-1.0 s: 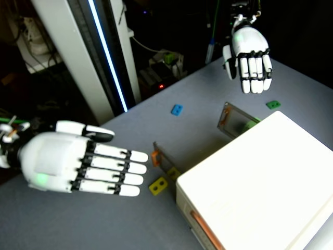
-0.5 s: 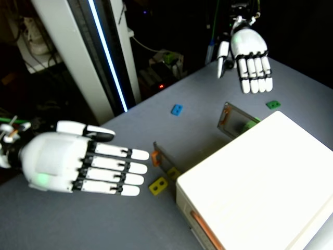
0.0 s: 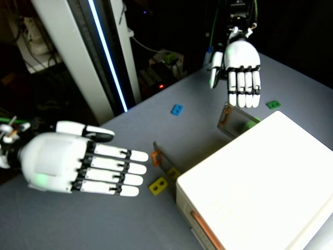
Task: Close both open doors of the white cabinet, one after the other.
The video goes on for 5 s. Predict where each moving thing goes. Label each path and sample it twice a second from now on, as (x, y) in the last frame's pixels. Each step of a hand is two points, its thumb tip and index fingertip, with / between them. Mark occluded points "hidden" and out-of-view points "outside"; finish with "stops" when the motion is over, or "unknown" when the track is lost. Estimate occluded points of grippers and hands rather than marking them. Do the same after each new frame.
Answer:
transparent cabinet door with orange handle: (238, 124) (237, 126) (235, 129) (234, 133) (234, 135) (235, 137) (235, 138) (235, 138) hidden hidden hidden
left robot hand: (114, 135)/(148, 157) (114, 135)/(148, 156) (114, 135)/(148, 156) (114, 135)/(148, 156) (115, 136)/(148, 157) (115, 136)/(148, 158) (115, 136)/(148, 159) (116, 136)/(148, 158) (116, 136)/(149, 159) (117, 133)/(150, 156) (122, 128)/(156, 147)
right robot hand: (212, 88)/(233, 106) (210, 90)/(231, 108) (207, 93)/(227, 113) (203, 97)/(221, 118) (205, 95)/(223, 114) (206, 93)/(225, 111) (206, 93)/(226, 111) (205, 103)/(223, 124) (207, 103)/(226, 124) (206, 86)/(227, 104) (212, 80)/(239, 96)

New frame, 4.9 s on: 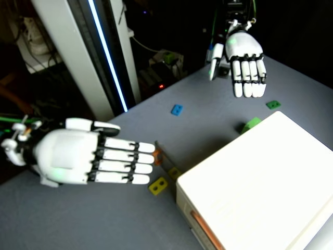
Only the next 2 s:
transparent cabinet door with orange handle: (169, 167) (174, 165) (178, 162) (188, 162) (201, 169)
left robot hand: (120, 129)/(155, 148) (129, 126)/(164, 142) (138, 122)/(174, 136) (151, 126)/(188, 137) (159, 133)/(196, 146)
right robot hand: (211, 80)/(238, 97) (216, 79)/(243, 94) (222, 79)/(248, 92) stops

